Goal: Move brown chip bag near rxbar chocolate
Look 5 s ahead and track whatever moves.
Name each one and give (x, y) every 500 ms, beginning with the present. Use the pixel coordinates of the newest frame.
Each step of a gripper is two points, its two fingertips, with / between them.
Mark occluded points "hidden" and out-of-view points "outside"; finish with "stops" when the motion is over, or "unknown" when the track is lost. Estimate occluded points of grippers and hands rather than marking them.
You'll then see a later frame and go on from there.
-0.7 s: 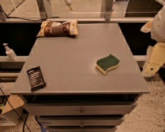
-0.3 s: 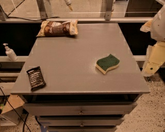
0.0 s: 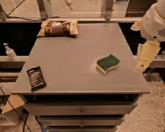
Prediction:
robot gripper: (137, 71)/(132, 28) (130, 68)/(124, 28) (127, 67)/(124, 29) (117, 62)/(116, 25) (105, 57)/(108, 23) (94, 52)/(100, 22) (89, 48)/(95, 21) (84, 46)/(91, 21) (78, 43)/(86, 21) (73, 41)/(82, 20) (69, 39)/(78, 21)

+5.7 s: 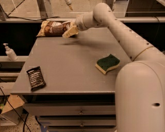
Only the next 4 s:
brown chip bag: (58, 29) (58, 28) (57, 28) (58, 31) (59, 35) (59, 45) (59, 53) (58, 54) (57, 55)
black rxbar chocolate bar: (36, 78) (36, 78) (36, 78) (36, 78) (36, 78) (35, 79) (32, 80) (32, 81) (31, 81)
robot gripper: (64, 36)/(73, 21) (65, 34)/(71, 23) (65, 31)/(68, 25) (67, 30)/(69, 26) (68, 31)/(69, 27) (69, 39)/(70, 34) (71, 48)/(72, 43) (70, 49)/(72, 44) (69, 55)/(70, 42)

